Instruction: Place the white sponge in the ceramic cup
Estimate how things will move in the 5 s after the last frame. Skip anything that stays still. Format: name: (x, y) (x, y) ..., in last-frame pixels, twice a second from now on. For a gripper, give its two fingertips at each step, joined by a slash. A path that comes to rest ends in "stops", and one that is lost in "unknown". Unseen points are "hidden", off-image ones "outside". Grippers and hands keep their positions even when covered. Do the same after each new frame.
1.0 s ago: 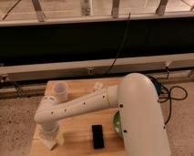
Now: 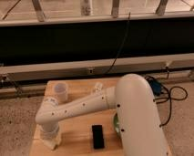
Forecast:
white sponge: (50, 143) (51, 138) (51, 133) (53, 125) (57, 116) (61, 108) (65, 99) (65, 93) (63, 90) (62, 88) (62, 87)
robot's right gripper: (51, 142)/(45, 140) (49, 140)/(48, 140) (50, 135)/(49, 135) (55, 125)/(53, 125) (60, 116)/(59, 116) (63, 106)/(62, 106) (67, 98)/(66, 98) (67, 93)/(66, 93) (66, 90)/(65, 90) (65, 88)/(64, 87) (64, 87)/(62, 86)

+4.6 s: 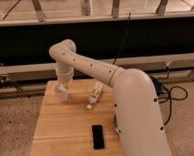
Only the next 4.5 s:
robot's right gripper: (65, 88)/(63, 87) (64, 87)/(62, 86) (65, 88)/(60, 85) (66, 88)/(58, 84) (66, 88)/(57, 84) (65, 88)/(57, 85) (67, 88)/(55, 84) stops

